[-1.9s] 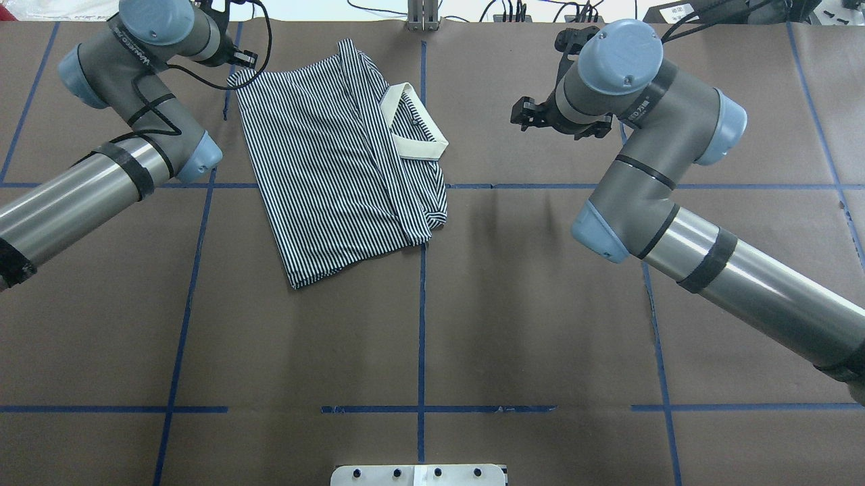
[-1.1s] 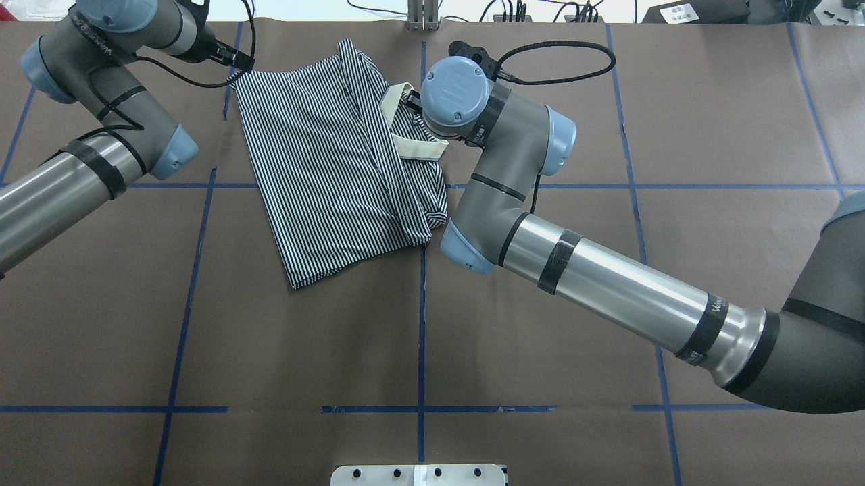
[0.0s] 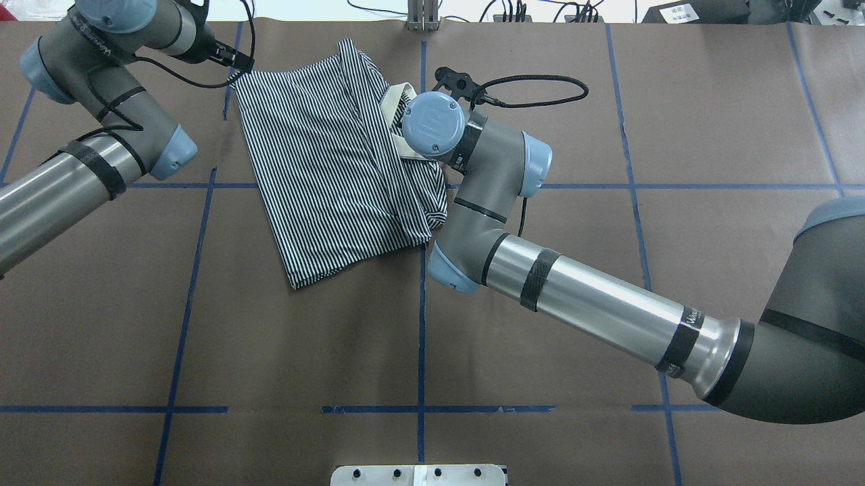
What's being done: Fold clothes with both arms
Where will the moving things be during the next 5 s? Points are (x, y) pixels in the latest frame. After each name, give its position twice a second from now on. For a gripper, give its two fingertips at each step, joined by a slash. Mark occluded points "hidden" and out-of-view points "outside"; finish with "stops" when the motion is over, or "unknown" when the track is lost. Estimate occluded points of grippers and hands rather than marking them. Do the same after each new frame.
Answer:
striped shirt with cream collar: (338, 165) (338, 165) (338, 165) (350, 172) (369, 184) (393, 199) stops
robot's right gripper: (424, 136)/(448, 149) (425, 140)/(448, 152) (433, 146)/(440, 150) (432, 150)/(435, 152) (478, 197)/(481, 198) (491, 222)/(510, 229) (462, 240)/(514, 241) (423, 282)/(473, 272) (420, 298)/(455, 284) (421, 305)/(449, 292) (422, 310)/(443, 300)

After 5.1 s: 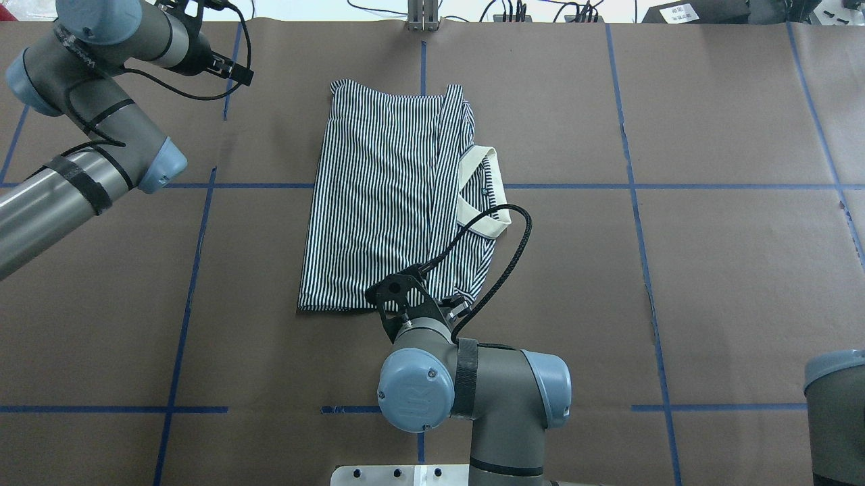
robot's right gripper: (424, 309)/(440, 301) (432, 302)/(433, 302) (458, 300)/(459, 299) (480, 312)/(481, 311) (467, 321)/(494, 314) (462, 285)/(514, 273) (450, 282)/(498, 268) (458, 293)/(503, 277) (467, 284)/(511, 265) (492, 275)/(535, 257) (512, 260)/(557, 240)

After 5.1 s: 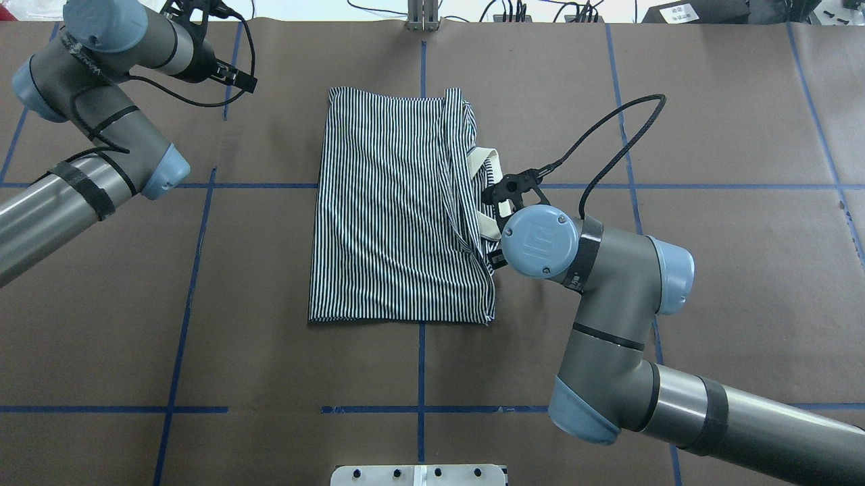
robot's right gripper: (508, 254)/(554, 234) (458, 220)/(506, 204) (443, 218)/(490, 203) (444, 221)/(490, 207) (450, 225)/(495, 210) (466, 218)/(511, 202) (500, 208)/(545, 192) (485, 196)/(533, 181) (438, 171)/(485, 163) (442, 175)/(488, 166) (463, 174)/(507, 162)

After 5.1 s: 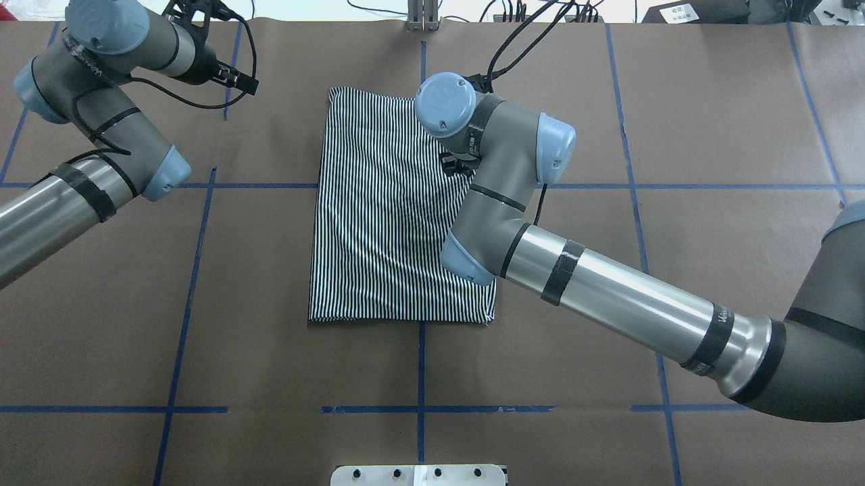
robot's left gripper: (213, 70)/(254, 88) (217, 68)/(259, 86) (253, 96)/(294, 105) (283, 191)/(325, 190) (302, 281)/(340, 267) (315, 296)/(335, 286) (309, 300)/(330, 290) (307, 301)/(328, 291) (310, 307)/(331, 297) (314, 311)/(336, 302) (319, 313)/(338, 305)
robot's right gripper: (473, 171)/(517, 158) (524, 152)/(569, 134) (517, 156)/(570, 147) (496, 204)/(554, 217) (471, 239)/(520, 267) stops

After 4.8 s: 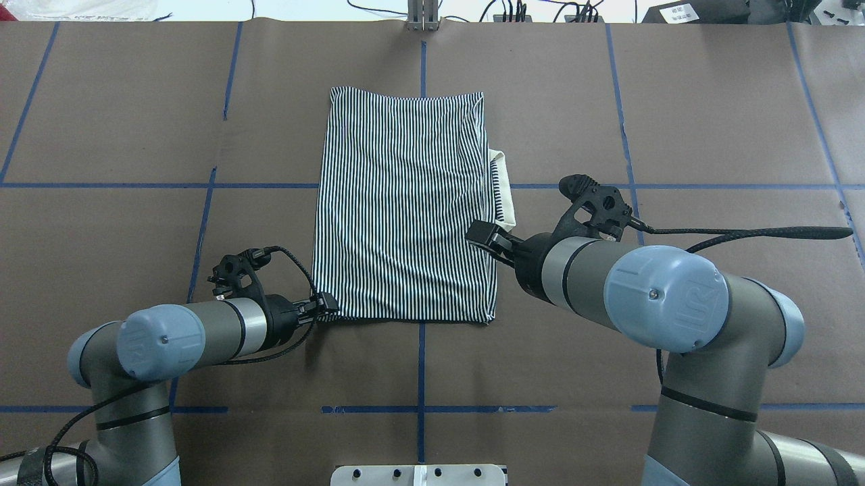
robot's left gripper: (317, 313)/(338, 304) (329, 309)/(330, 309) (332, 309)/(333, 308) stops
robot's right gripper: (475, 238)/(523, 267) (474, 239)/(522, 268) (468, 265)/(506, 295) (465, 303)/(497, 328) (462, 297)/(495, 320) (448, 286)/(481, 308) (449, 285)/(481, 307) (455, 288)/(486, 309) (452, 291)/(482, 311) stops

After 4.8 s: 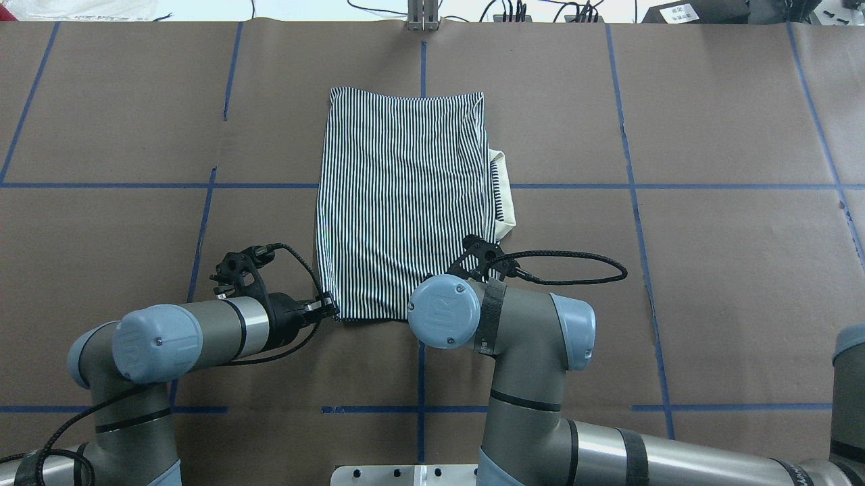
striped shirt with cream collar: (408, 208) (408, 208) (408, 211) (406, 230) (405, 248) (404, 227) (403, 219) stops
robot's left gripper: (336, 307)/(337, 306) (336, 307)/(337, 306) (339, 307)/(340, 307) (340, 320)/(341, 320) (343, 318)/(344, 318) (335, 247)/(337, 247) (334, 191)/(335, 191) (333, 173)/(334, 172) (326, 175)/(328, 175) (317, 169)/(332, 167) (262, 141)/(307, 147)
robot's right gripper: (452, 294)/(481, 313) (463, 301)/(468, 304) (452, 298)/(454, 300) (469, 301)/(471, 302) (476, 309)/(478, 310) (453, 222)/(455, 224) (439, 179)/(441, 180) (444, 178)/(446, 180) (447, 178)/(449, 180) (440, 167)/(458, 178) (409, 171)/(455, 185)

